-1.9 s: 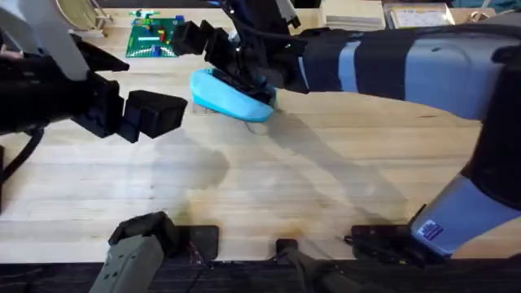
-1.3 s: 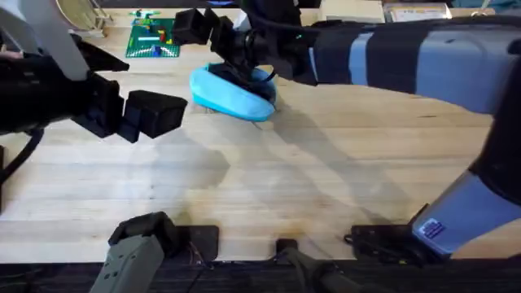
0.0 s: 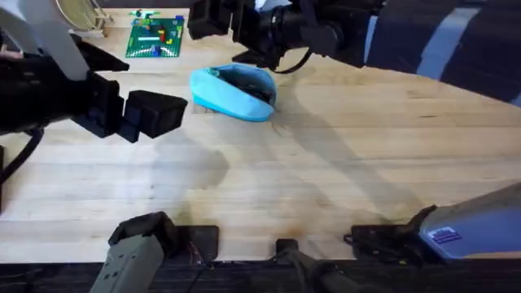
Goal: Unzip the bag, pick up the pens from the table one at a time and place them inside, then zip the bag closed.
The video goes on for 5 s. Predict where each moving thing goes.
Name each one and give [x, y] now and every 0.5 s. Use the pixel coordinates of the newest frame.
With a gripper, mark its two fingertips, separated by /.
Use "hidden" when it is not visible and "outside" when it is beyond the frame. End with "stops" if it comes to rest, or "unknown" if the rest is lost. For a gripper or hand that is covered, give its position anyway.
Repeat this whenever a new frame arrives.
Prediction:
robot's right gripper: [197, 34]/[234, 55] [214, 52]/[251, 67] [214, 52]/[251, 67] [202, 48]/[241, 62] [200, 45]/[240, 59] [199, 58]/[237, 69] [200, 65]/[236, 76] [194, 65]/[230, 78] [190, 65]/[225, 78] [188, 65]/[223, 79] [183, 57]/[219, 72]

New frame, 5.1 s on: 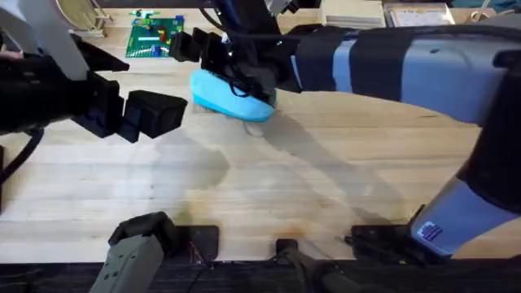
robot's right gripper: [182, 56]/[219, 72] [183, 55]/[219, 71] [168, 25]/[209, 47] [164, 24]/[206, 45] [182, 31]/[224, 49] [205, 48]/[244, 64] [205, 46]/[244, 65] [201, 50]/[238, 72] [200, 50]/[236, 71] [189, 55]/[225, 74] [188, 61]/[223, 78]

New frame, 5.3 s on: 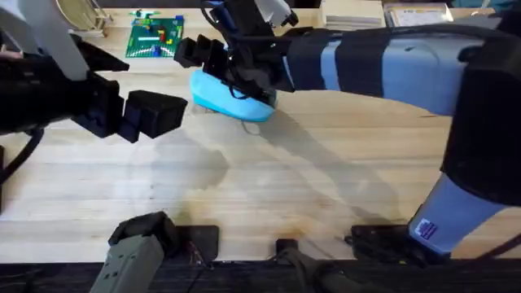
robot's right gripper: [188, 63]/[222, 80] [183, 56]/[218, 74] [181, 44]/[216, 65] [167, 32]/[204, 56] [157, 23]/[195, 48] [163, 9]/[204, 29] [200, 15]/[240, 24] [216, 32]/[255, 29] [226, 47]/[264, 37] [230, 48]/[267, 34] [223, 50]/[257, 25]

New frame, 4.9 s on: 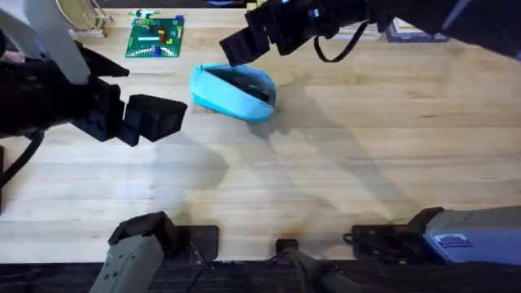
robot's left gripper: [129, 72]/[179, 98] [136, 74]/[184, 102] [139, 76]/[186, 104] [147, 83]/[191, 115] [146, 88]/[185, 119] [126, 78]/[163, 105] [119, 75]/[154, 99] stops
robot's right gripper: [229, 50]/[264, 30] [196, 40]/[228, 2] [191, 68]/[210, 22] [190, 80]/[203, 35] [188, 79]/[200, 33] [185, 78]/[197, 33] [176, 75]/[190, 35] [173, 75]/[187, 37] [179, 81]/[192, 48] [184, 76]/[197, 47] [188, 68]/[198, 52]

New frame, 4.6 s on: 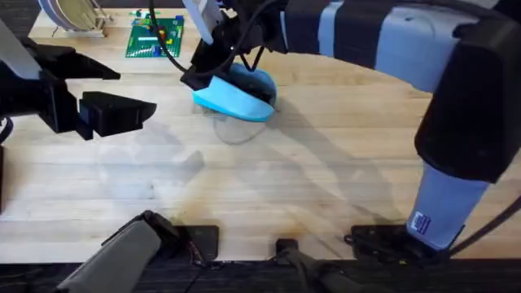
robot's right gripper: [185, 75]/[198, 47] [188, 68]/[198, 52] [192, 78]/[202, 63] [193, 75]/[201, 64] [194, 74]/[200, 65] [192, 68]/[197, 61] [194, 71]/[199, 63] [195, 69]/[198, 65] [196, 67]/[197, 67] stops

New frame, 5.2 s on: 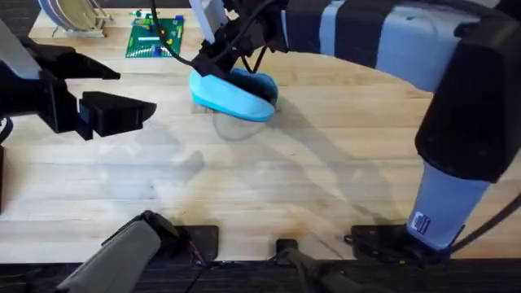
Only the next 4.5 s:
robot's left gripper: [118, 74]/[154, 98] [127, 79]/[157, 104] [132, 75]/[158, 101] [143, 72]/[160, 96] [162, 72]/[173, 98] [156, 56]/[171, 85] [168, 57]/[181, 87] [192, 67]/[200, 98] [200, 70]/[207, 99] [200, 67]/[207, 96]
robot's right gripper: [196, 63]/[196, 63] [196, 51]/[196, 51] [200, 57]/[200, 57] [202, 60]/[202, 60] [202, 60]/[202, 60] [203, 63]/[203, 63] stops

